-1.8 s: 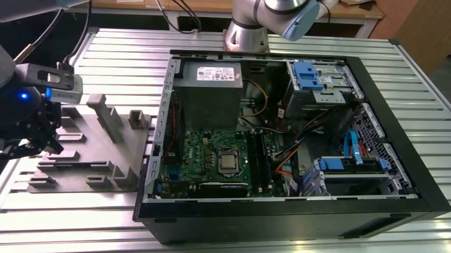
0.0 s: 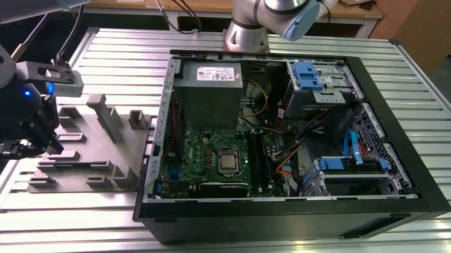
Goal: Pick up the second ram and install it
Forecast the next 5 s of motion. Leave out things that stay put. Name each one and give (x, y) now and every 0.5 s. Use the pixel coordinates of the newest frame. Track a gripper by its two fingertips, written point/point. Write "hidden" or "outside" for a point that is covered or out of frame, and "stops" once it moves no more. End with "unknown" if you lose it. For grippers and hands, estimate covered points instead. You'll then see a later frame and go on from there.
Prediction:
gripper: (59, 151)/(59, 151) (60, 150)/(60, 150) (61, 151)/(61, 151) (62, 152)/(62, 152) (64, 153)/(64, 153) (65, 153)/(65, 153) (66, 155)/(66, 155) (66, 155)/(66, 155) (66, 156)/(66, 156) stops

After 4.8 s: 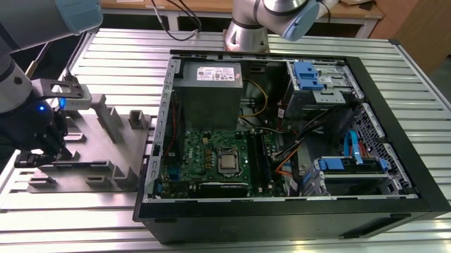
gripper: (68, 158)/(68, 158) (68, 159)/(68, 159) (69, 159)/(69, 159) (69, 160)/(69, 160) (69, 160)/(69, 160) (70, 157)/(68, 162) (72, 153)/(67, 166) (72, 152)/(66, 168) (73, 153)/(67, 168) stops

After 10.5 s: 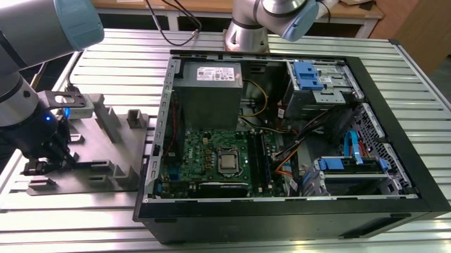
RAM stick: (74, 166) (74, 166) (74, 166) (73, 165) (73, 165) (73, 165) (71, 163) (70, 161) (68, 159) (66, 157) (63, 153)
gripper: (72, 164)/(72, 164) (72, 164)/(72, 164) (71, 164)/(71, 164) (71, 164)/(71, 164) (71, 164)/(71, 164) (71, 164)/(71, 164) (70, 163)/(70, 163) (69, 162)/(69, 162) (67, 159)/(67, 159) (64, 156)/(64, 156) (60, 152)/(60, 152)

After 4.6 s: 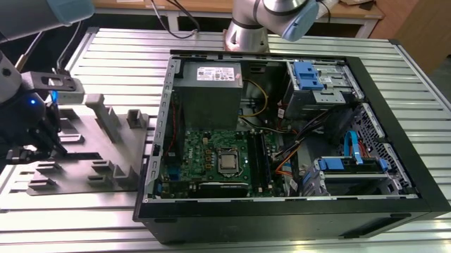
RAM stick: (66, 157) (62, 152) (58, 148) (55, 143) (49, 137) (44, 130) (38, 124) (31, 117) (25, 110) (19, 104) (14, 99)
gripper: (63, 155)/(63, 155) (59, 151)/(59, 151) (55, 147)/(55, 147) (52, 142)/(52, 142) (46, 136)/(46, 136) (40, 129)/(40, 129) (32, 121)/(32, 121) (25, 113)/(25, 113) (18, 106)/(18, 106) (13, 100)/(13, 100) (8, 95)/(8, 95)

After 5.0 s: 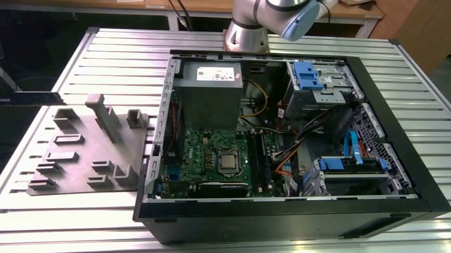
RAM stick: (14, 99) (14, 98) (15, 98) (18, 98) (24, 98) (30, 99) (36, 99) (43, 100) (50, 100) (59, 100) (67, 100)
gripper: (8, 95)/(8, 95) (7, 94)/(7, 94) (7, 94)/(7, 94) (11, 94)/(11, 94) (17, 94)/(17, 94) (24, 94)/(24, 94) (31, 95)/(31, 95) (37, 95)/(37, 95) (45, 96)/(45, 96) (53, 96)/(53, 96) (63, 96)/(63, 96)

